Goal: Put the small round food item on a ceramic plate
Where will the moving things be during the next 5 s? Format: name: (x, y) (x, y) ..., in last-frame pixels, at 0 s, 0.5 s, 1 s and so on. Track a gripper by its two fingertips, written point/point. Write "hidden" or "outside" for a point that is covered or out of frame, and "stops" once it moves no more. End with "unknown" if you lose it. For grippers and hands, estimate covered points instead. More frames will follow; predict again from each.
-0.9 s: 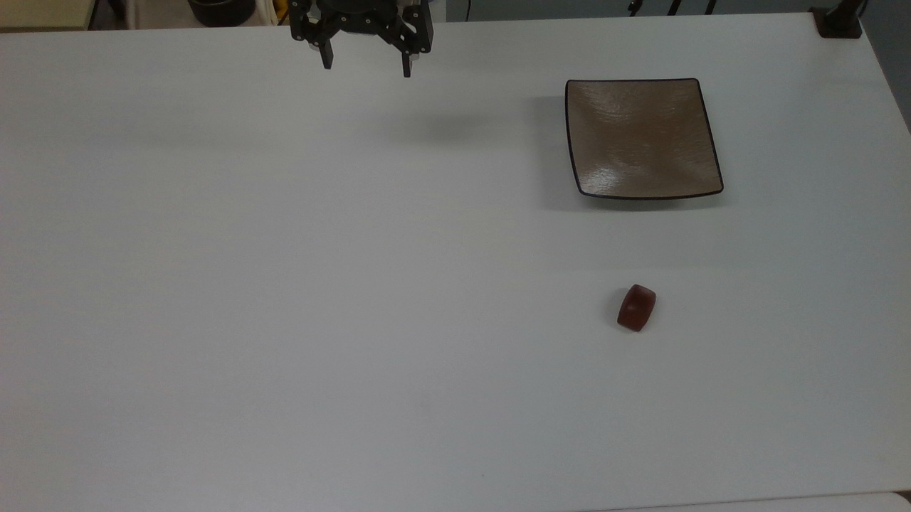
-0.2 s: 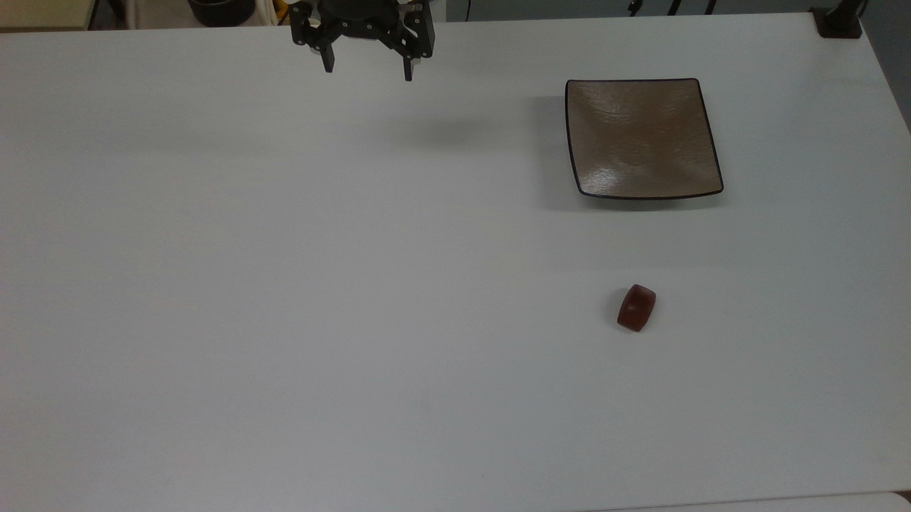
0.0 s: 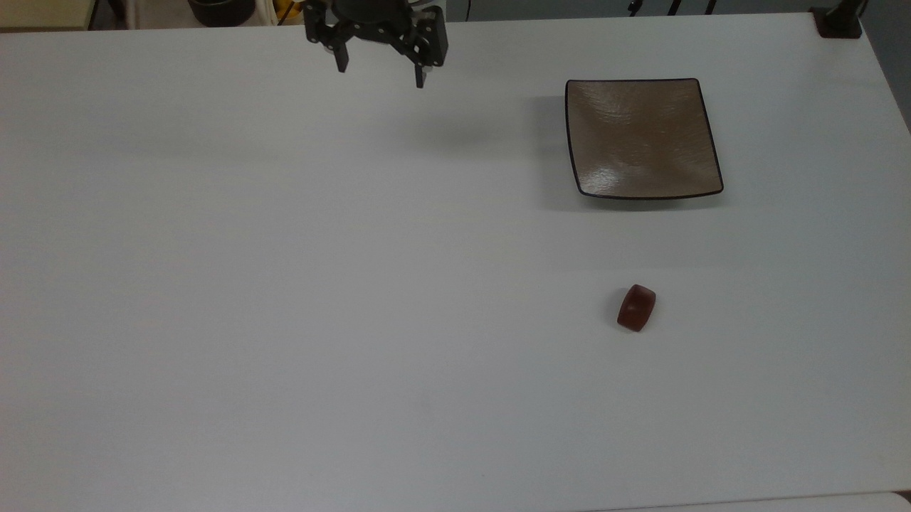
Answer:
small reddish-brown food item: (636, 307) (636, 307) (636, 307) (636, 307) (636, 307) (636, 307) (632, 306) (632, 296) (639, 237) (636, 166) (629, 126)
gripper: (347, 68)/(417, 82) (398, 112)/(461, 139) (473, 189)/(534, 218) (527, 253)/(589, 279) (562, 287)/(624, 311) (601, 293)/(664, 311) (606, 305)/(652, 318) (627, 309)/(636, 312) (632, 253)/(643, 255) (631, 169)/(642, 170) (612, 126)/(635, 127)

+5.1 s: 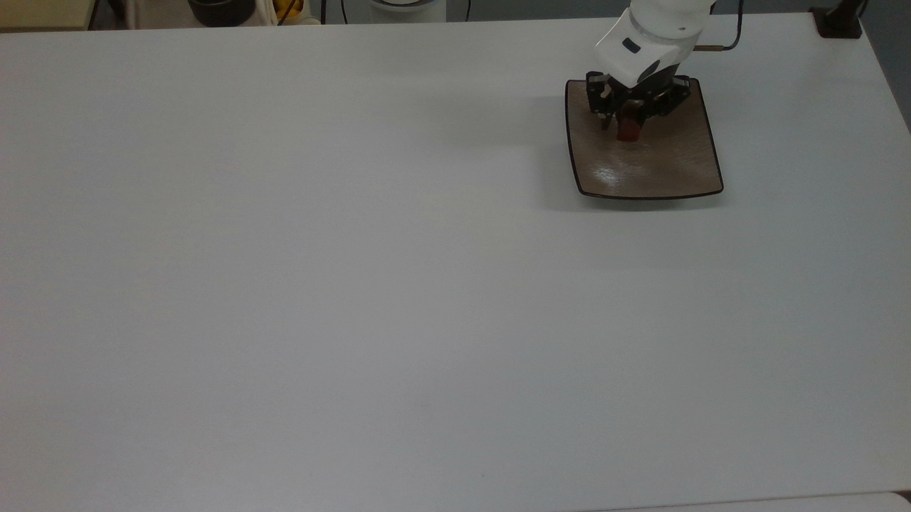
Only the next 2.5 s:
gripper: (609, 125)/(637, 127) (594, 120)/(652, 124) (562, 102)/(622, 101) (455, 80)/(519, 85) (328, 37)/(400, 45) (288, 27)/(362, 35)

